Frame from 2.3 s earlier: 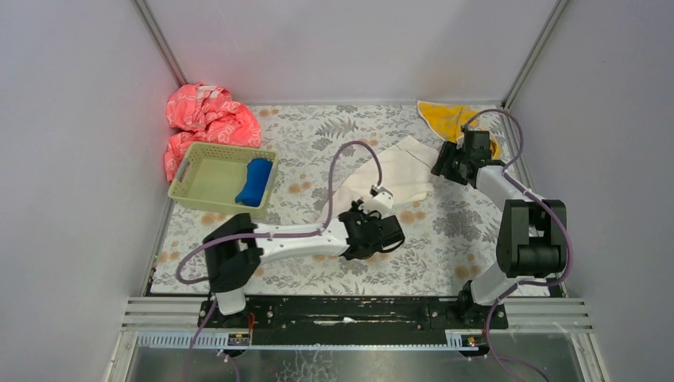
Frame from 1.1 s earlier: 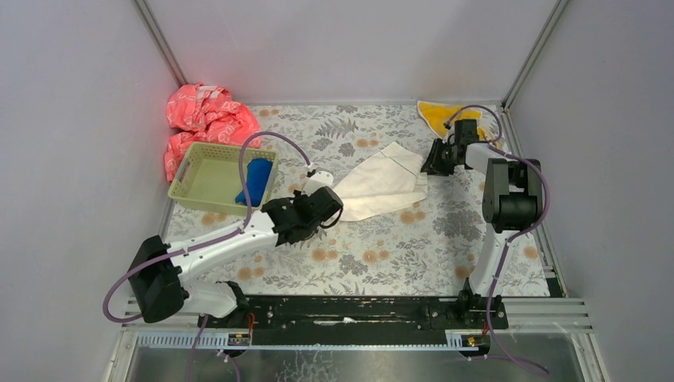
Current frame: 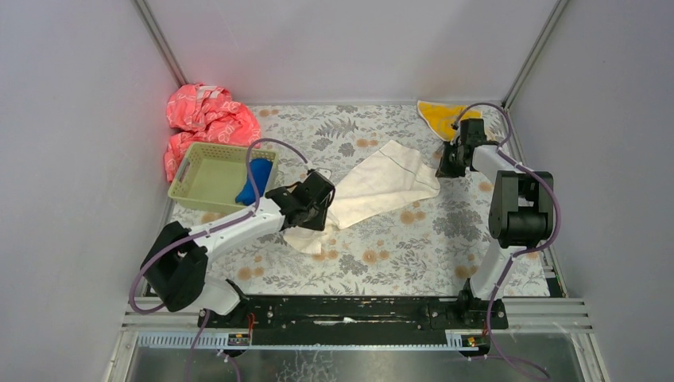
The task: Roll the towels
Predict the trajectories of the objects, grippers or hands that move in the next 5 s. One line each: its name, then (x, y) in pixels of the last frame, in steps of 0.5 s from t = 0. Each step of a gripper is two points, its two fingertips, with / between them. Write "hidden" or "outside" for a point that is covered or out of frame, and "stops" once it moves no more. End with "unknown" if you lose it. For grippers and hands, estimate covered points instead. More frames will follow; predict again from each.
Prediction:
cream towel: (372, 193) (370, 196) (369, 196) (369, 196) (365, 192) (346, 181) (315, 207) (310, 212) (310, 212) (310, 212) (327, 199)
robot's left gripper: (312, 222)/(321, 224) (310, 220)/(326, 223) (322, 232)/(340, 237) (310, 236)/(322, 237) (298, 219)/(299, 219) (265, 162)/(267, 162) (261, 163)/(263, 163) (266, 184)/(267, 184) stops
robot's right gripper: (437, 175)/(437, 175) (435, 172)/(435, 172) (434, 173)/(434, 173) (434, 173)/(434, 173) (447, 163)/(447, 163) (494, 116)/(494, 116) (493, 134)/(493, 134) (388, 203)/(396, 205) (353, 221)/(360, 223) (346, 229)/(350, 230) (377, 188)/(377, 188)

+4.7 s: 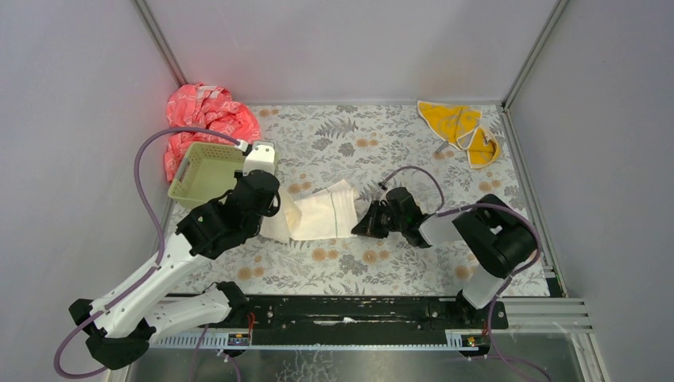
cream towel: (310, 212) (342, 187) (377, 173) (388, 210) (379, 196) (378, 184) (377, 176) (382, 165) (393, 191) (393, 200) (391, 197)
robot's left gripper: (262, 185)/(264, 185) (270, 171)/(271, 171) (272, 162)/(273, 163) (287, 187)/(289, 188) (293, 160)/(294, 160) (288, 152)/(289, 153) (287, 143)/(289, 143) (269, 145)/(271, 145) (276, 151)/(277, 152) (303, 164)/(304, 164) (300, 160)/(301, 160)
robot's right gripper: (353, 230)/(353, 230) (421, 140)/(421, 140) (480, 142)/(480, 142) (485, 163)/(485, 163) (469, 161)/(469, 161) (461, 137)/(461, 137) (467, 144)/(467, 144) (502, 141)/(502, 141) (512, 151)/(512, 151) (483, 173)/(483, 173) (477, 160)/(477, 160)

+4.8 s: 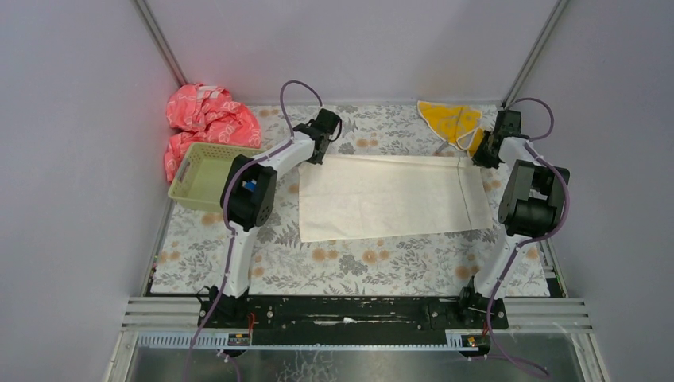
cream towel: (392, 197) (389, 198) (388, 206) (388, 212) (388, 213) (391, 213) (393, 214) (393, 214) (393, 214) (394, 212) (392, 206)
robot's left gripper: (301, 158)/(302, 158) (297, 163)/(298, 163) (298, 188)/(299, 188) (292, 214)/(293, 214) (296, 221)/(297, 221) (302, 233)/(304, 233) (286, 236)/(304, 238) (287, 226)/(309, 223) (290, 221)/(305, 216) (291, 210)/(308, 206) (305, 211)/(319, 207)
robot's right gripper: (477, 163)/(477, 163) (474, 162)/(474, 162) (484, 179)/(484, 179) (481, 199)/(481, 199) (485, 199)/(485, 199) (490, 206)/(490, 206) (489, 203)/(502, 212) (479, 181)/(494, 194) (468, 195)/(482, 208) (466, 174)/(479, 186) (459, 171)/(469, 182)

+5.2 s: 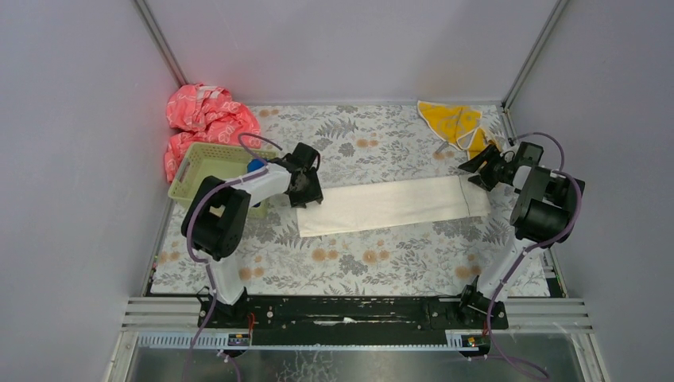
cream towel: (392, 205) (389, 198) (389, 198) (389, 198) (394, 199) (408, 199) (400, 198) (384, 198) (378, 198) (373, 198) (371, 199)
robot's left gripper: (303, 205)/(317, 201) (296, 193)/(317, 187) (276, 173)/(305, 170) (268, 183)/(298, 182) (268, 183)/(298, 182) (268, 183)/(298, 182) (270, 185)/(299, 183) (272, 187)/(301, 186) (276, 191)/(305, 189) stops
robot's right gripper: (460, 167)/(469, 178) (469, 166)/(481, 177) (483, 182)/(495, 188) (471, 196)/(483, 199) (471, 197)/(476, 198) (502, 199)/(502, 199) (450, 180)/(450, 180) (388, 180)/(388, 180) (358, 183)/(358, 183) (343, 187)/(343, 187) (332, 195)/(339, 196)

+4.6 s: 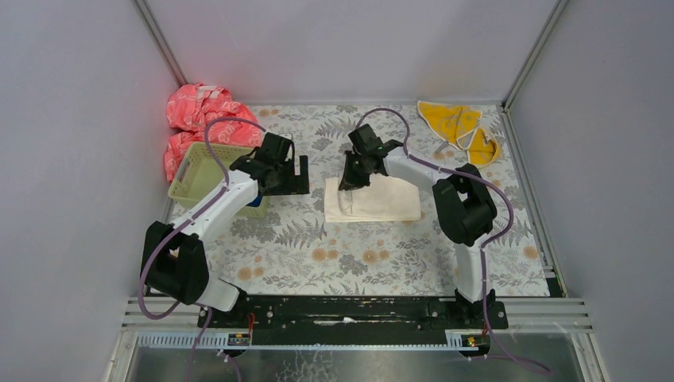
cream towel: (372, 198) (371, 199) (369, 199) (366, 198) (353, 199) (347, 201) (348, 202) (346, 200) (343, 198) (338, 201) (333, 203)
robot's left gripper: (278, 192)/(306, 190) (280, 193)/(308, 192) (318, 197)/(342, 195) (328, 205)/(343, 200) (317, 182)/(337, 178) (307, 175)/(331, 171) (316, 185)/(334, 184) (317, 171)/(341, 174) (306, 175)/(332, 172) (288, 223)/(313, 214) (291, 235)/(312, 228)
robot's right gripper: (341, 189)/(341, 189) (329, 195)/(340, 197) (377, 187)/(388, 189) (395, 211)/(403, 216) (352, 243)/(362, 246) (372, 205)/(383, 204) (381, 228)/(387, 227) (344, 247)/(354, 245) (367, 220)/(374, 219) (345, 241)/(350, 240) (338, 231)/(346, 229)

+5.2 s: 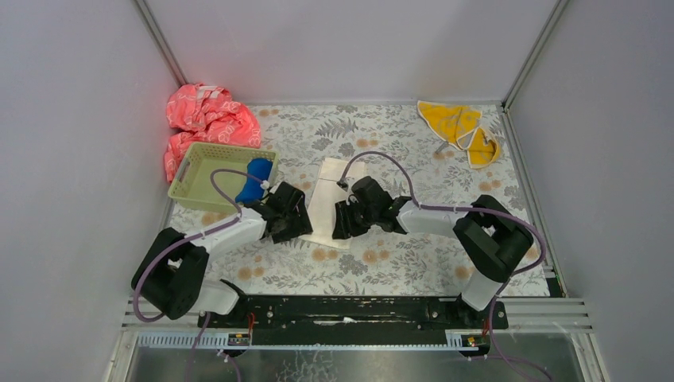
robot's left gripper: (290, 237)/(310, 231) (290, 236)/(307, 231) (290, 236)/(307, 231) (284, 233)/(301, 226) (279, 233)/(300, 221) (285, 241)/(303, 230) (296, 233)/(298, 232) (297, 232)/(298, 231) (295, 228)/(297, 228) (293, 228)/(295, 226) (285, 226)/(297, 217)
robot's right gripper: (333, 236)/(341, 233) (338, 245)/(347, 238) (344, 253)/(349, 239) (345, 244)/(346, 241) (330, 250)/(330, 250) (328, 250)/(328, 250) (328, 249)/(329, 248) (322, 252)/(326, 243) (318, 258)/(323, 247) (323, 248)/(323, 248) (326, 243)/(326, 243)

